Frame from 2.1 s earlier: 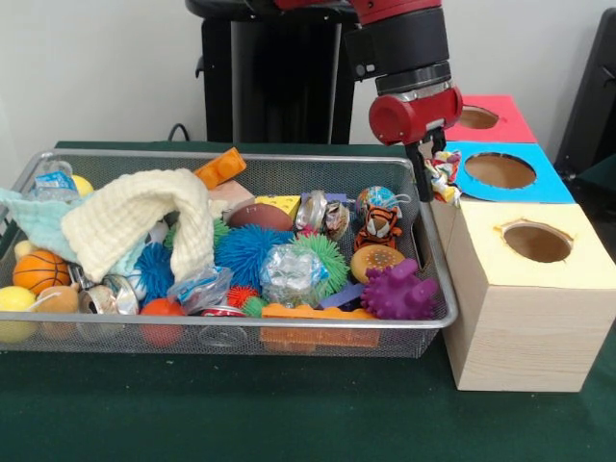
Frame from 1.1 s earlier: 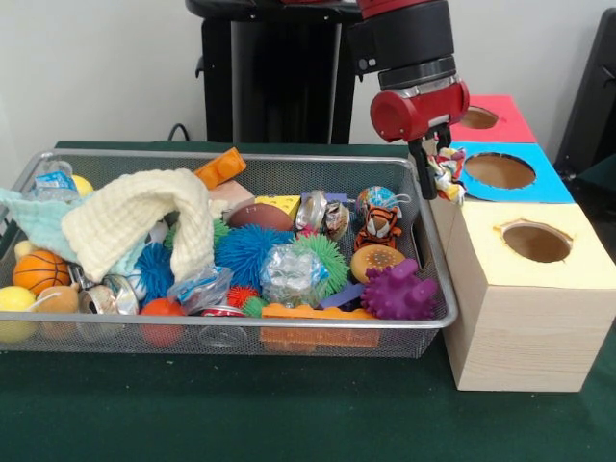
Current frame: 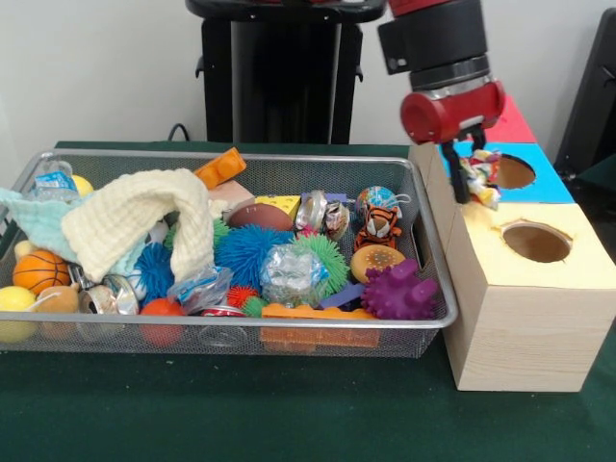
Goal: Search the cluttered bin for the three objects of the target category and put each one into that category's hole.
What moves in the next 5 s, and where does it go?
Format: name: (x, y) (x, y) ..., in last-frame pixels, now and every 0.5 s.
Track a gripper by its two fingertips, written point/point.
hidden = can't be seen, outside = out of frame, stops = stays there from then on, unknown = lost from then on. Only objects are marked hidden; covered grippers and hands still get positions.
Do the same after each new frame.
multicolored fabric scrunchie: (480, 177) (536, 180) (539, 192) (540, 195) (540, 198) (541, 207) (542, 214) (538, 224) (542, 227) (548, 228) (547, 228)
gripper: (479, 194)/(471, 197) (534, 195)/(527, 199) (535, 204)/(528, 208) (533, 210)/(526, 214) (533, 213)/(526, 216) (534, 223)/(526, 226) (536, 230)/(527, 233) (534, 240)/(525, 243) (539, 242)/(530, 245) (544, 244)/(535, 248) (544, 241)/(536, 245)

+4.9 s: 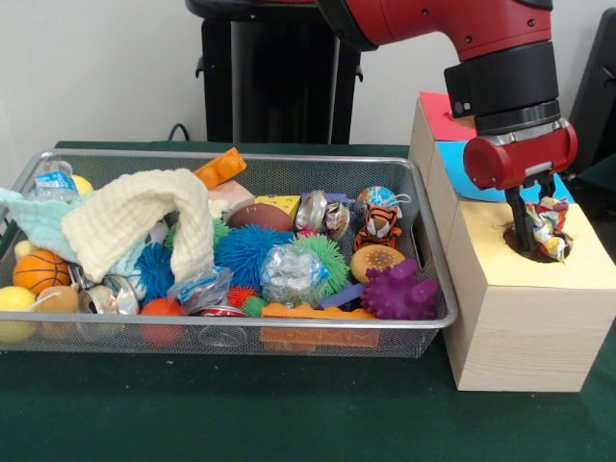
multicolored fabric scrunchie: (548, 228) (543, 229) (541, 229) (539, 229) (536, 229) (535, 229) (532, 224) (533, 218) (544, 204) (547, 199) (552, 198)
gripper: (544, 242)/(535, 245) (545, 242)/(534, 247) (549, 240)/(524, 251) (548, 240)/(523, 250) (545, 240)/(519, 251) (545, 240)/(519, 251) (541, 236)/(515, 248) (537, 229)/(517, 239) (540, 218)/(532, 221) (543, 215)/(535, 218) (547, 215)/(539, 219)

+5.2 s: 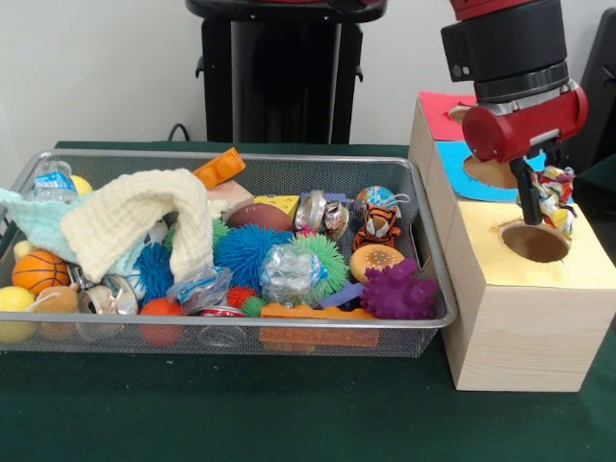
multicolored fabric scrunchie: (554, 198) (562, 197) (574, 195) (567, 197) (557, 200) (543, 224) (539, 233) stops
gripper: (549, 215)/(542, 219) (560, 213)/(553, 217) (572, 211)/(565, 214) (561, 212)/(555, 216) (555, 214)/(548, 218) (549, 213)/(520, 226) (544, 216)/(515, 228) (544, 216)/(515, 229) (542, 212)/(512, 225) (542, 207)/(511, 219) (545, 207)/(515, 220)

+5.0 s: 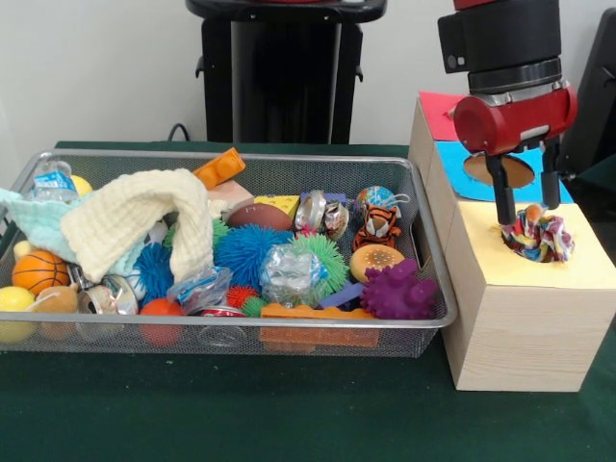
gripper: (545, 207)/(514, 220) (568, 201)/(537, 217) (576, 192)/(546, 209) (578, 181)/(548, 199) (563, 188)/(563, 188) (569, 190)/(569, 190) (559, 195)/(559, 195) (541, 206)/(541, 206) (539, 215)/(539, 215) (539, 223)/(539, 223) (546, 229)/(546, 229)

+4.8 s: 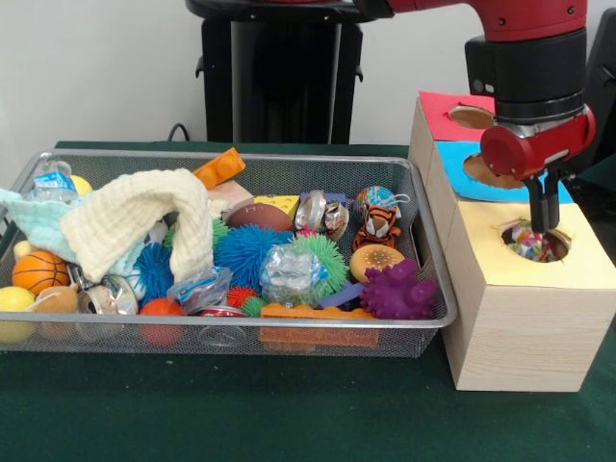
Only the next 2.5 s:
gripper: (546, 228)/(546, 228) (546, 229)/(546, 229) (542, 229)/(542, 229) (508, 231)/(508, 231) (506, 232)/(506, 232) (475, 229)/(475, 229)

